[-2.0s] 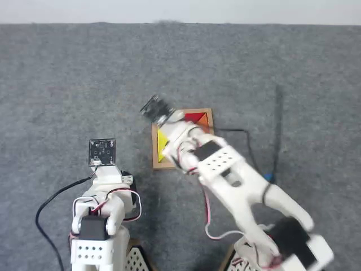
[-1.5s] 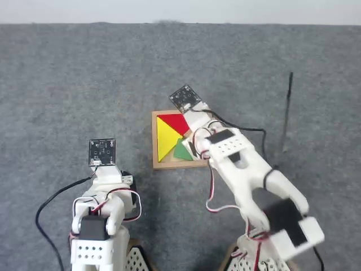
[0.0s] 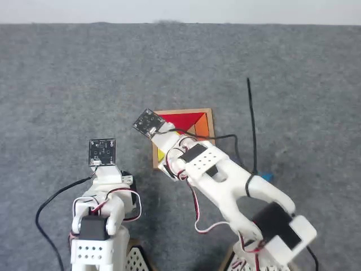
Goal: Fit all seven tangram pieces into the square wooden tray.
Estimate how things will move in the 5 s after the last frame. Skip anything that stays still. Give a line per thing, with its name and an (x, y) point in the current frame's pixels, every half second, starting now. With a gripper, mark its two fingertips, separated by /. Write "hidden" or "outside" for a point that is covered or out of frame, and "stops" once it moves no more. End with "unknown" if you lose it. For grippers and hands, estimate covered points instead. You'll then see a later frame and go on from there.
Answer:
right gripper: (178, 162)/(182, 158) (181, 162)/(185, 158) (193, 154)/(197, 150) (203, 145)/(207, 142) (199, 150)/(202, 146) (193, 144)/(197, 141) (188, 145)/(191, 141) (183, 146)/(187, 142) (188, 147)/(192, 144) (224, 147)/(228, 144) (253, 169)/(258, 165)

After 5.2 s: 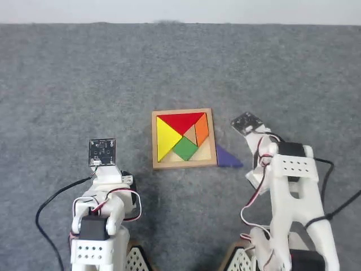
small blue triangle piece: hidden (258, 180) hidden hidden hidden (251, 175) (254, 173) (257, 171) (256, 168) (255, 166) (256, 165)
right gripper: (258, 176)/(263, 172) (261, 183)/(269, 175) (257, 180)/(264, 171) (252, 177)/(260, 167) (251, 178)/(256, 167) (252, 177)/(255, 165) (252, 170)/(256, 159) (252, 164)/(258, 154) (258, 170)/(262, 158) stops

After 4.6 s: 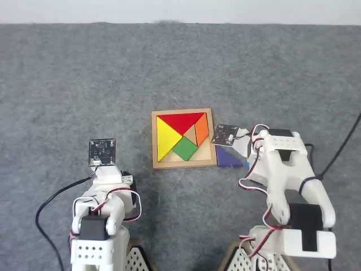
small blue triangle piece: (255, 166) (256, 165) hidden hidden hidden (179, 132) (178, 135) (177, 139) (177, 139) (177, 140) (176, 142)
right gripper: (257, 171)/(259, 161) (253, 166)/(256, 156) (230, 149)/(235, 139) (200, 146)/(206, 138) (191, 145)/(198, 138) (180, 133)/(188, 134) (170, 130)/(181, 132) (168, 130)/(179, 129) (181, 123)/(186, 119) (179, 125)/(183, 121) (184, 126)/(188, 122)

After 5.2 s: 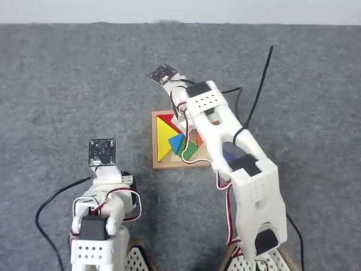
small blue triangle piece: (176, 142) (175, 143) (174, 145) (173, 150) (165, 150) hidden hidden (167, 160) hidden hidden hidden
right gripper: (188, 125)/(192, 121) (195, 135)/(199, 131) (184, 134)/(188, 130) (184, 138)/(188, 134) (181, 152)/(185, 148) (175, 151)/(179, 148) (169, 151)/(173, 147) (169, 148)/(173, 144) (171, 164)/(175, 160) (175, 171)/(179, 167) (181, 165)/(185, 161)

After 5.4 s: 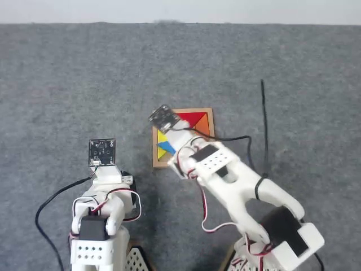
small blue triangle piece: (168, 147) (167, 147) (165, 147) (170, 154) (170, 157) hidden (169, 156) stops
right gripper: (186, 160)/(190, 156) (180, 152)/(184, 148) (174, 144)/(178, 140) (174, 146)/(177, 142) (177, 149)/(181, 145) (179, 165)/(183, 161) (185, 167)/(189, 163) (186, 163)/(190, 159) (186, 162)/(190, 158) (186, 161)/(190, 157) (188, 159)/(192, 155)

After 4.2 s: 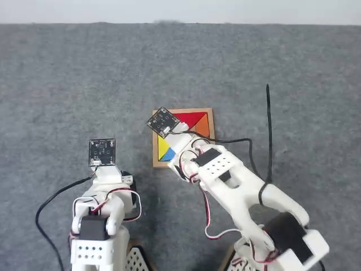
right gripper: (186, 162)/(190, 158) (187, 160)/(191, 156) (189, 158)/(193, 154) (190, 156)/(194, 152) (185, 159)/(189, 155) (180, 162)/(184, 158) (180, 162)/(184, 158) (220, 153)/(225, 150) (228, 155)/(233, 152) (222, 162)/(226, 159) (216, 168)/(220, 165)

